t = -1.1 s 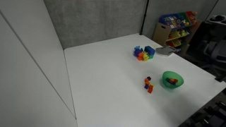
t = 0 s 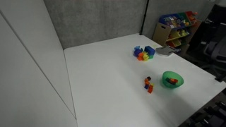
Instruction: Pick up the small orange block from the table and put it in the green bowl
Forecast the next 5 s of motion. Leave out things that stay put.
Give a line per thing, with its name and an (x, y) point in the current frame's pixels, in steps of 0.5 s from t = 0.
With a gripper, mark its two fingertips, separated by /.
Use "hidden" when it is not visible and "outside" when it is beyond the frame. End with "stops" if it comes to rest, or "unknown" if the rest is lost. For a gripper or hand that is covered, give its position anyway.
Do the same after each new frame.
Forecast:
gripper: (205, 41)/(201, 48) (192, 52)/(187, 59) (184, 61)/(179, 68) (174, 67)/(168, 74) (164, 72)/(158, 78) (157, 74)/(149, 79) (156, 75)/(147, 79) (157, 77)/(148, 81) (156, 78)/(147, 80) (154, 79)/(145, 81) (152, 80)/(143, 81)

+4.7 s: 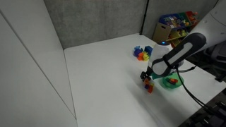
small orange block: (147, 80) (147, 80) (146, 80) (146, 80) (145, 79) (146, 75) (154, 71) (166, 72) (172, 79) stops
gripper: (153, 79)/(143, 81) (151, 81)/(142, 82) (150, 82)/(140, 83) (148, 80)/(139, 82) (145, 80)/(142, 81) (145, 75)/(142, 75) (154, 71)/(151, 71) (169, 70)/(166, 71) (178, 75)/(172, 75) (182, 67)/(172, 69) (189, 56)/(179, 59)

